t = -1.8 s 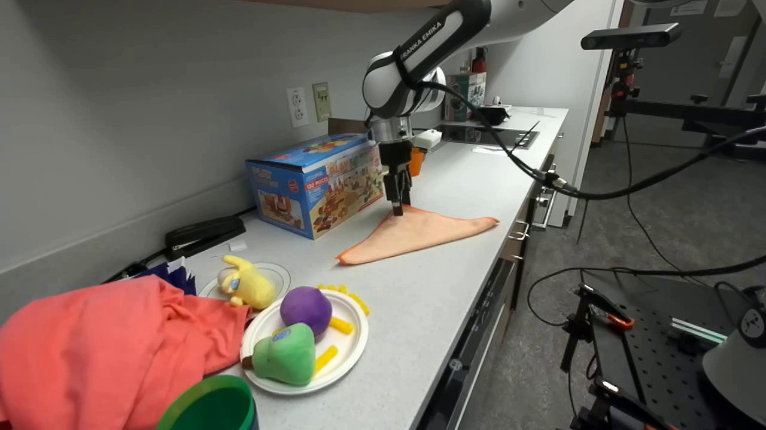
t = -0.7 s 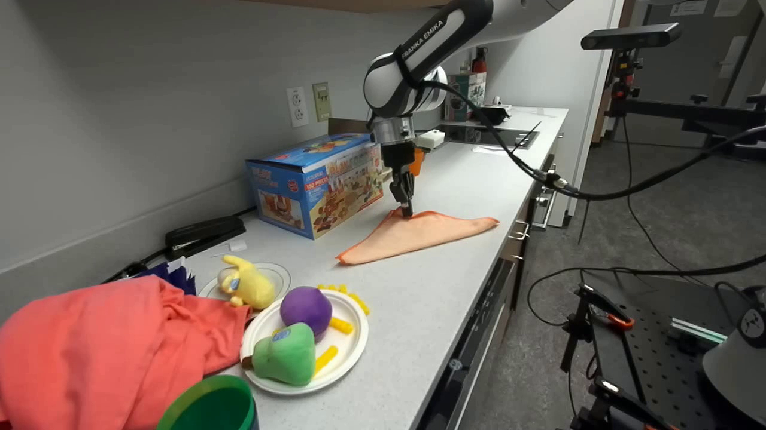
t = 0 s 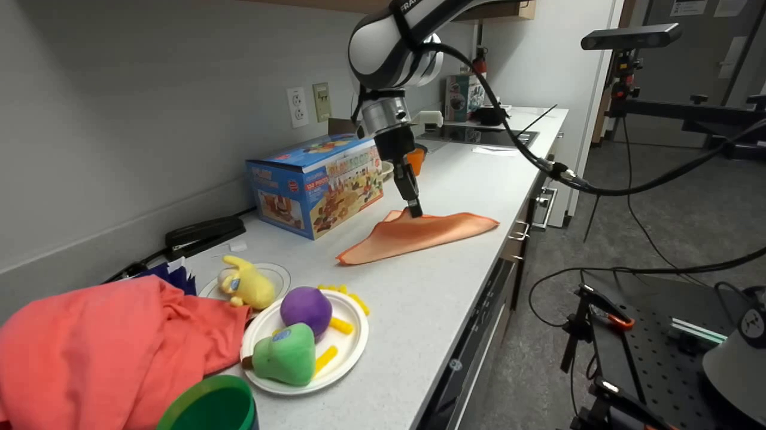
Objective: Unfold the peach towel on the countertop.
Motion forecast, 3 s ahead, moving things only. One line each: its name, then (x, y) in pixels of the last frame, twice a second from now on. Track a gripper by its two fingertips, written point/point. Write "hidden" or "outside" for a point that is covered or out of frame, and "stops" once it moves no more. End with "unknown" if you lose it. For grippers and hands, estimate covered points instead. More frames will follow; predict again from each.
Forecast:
peach towel: (414, 234) (418, 247) (424, 256) stops
gripper: (419, 215)/(419, 215) (453, 242)/(453, 242) (474, 262)/(477, 264) (453, 240)/(463, 248) (424, 209)/(428, 225) (427, 201)/(423, 222) (425, 202)/(422, 223)

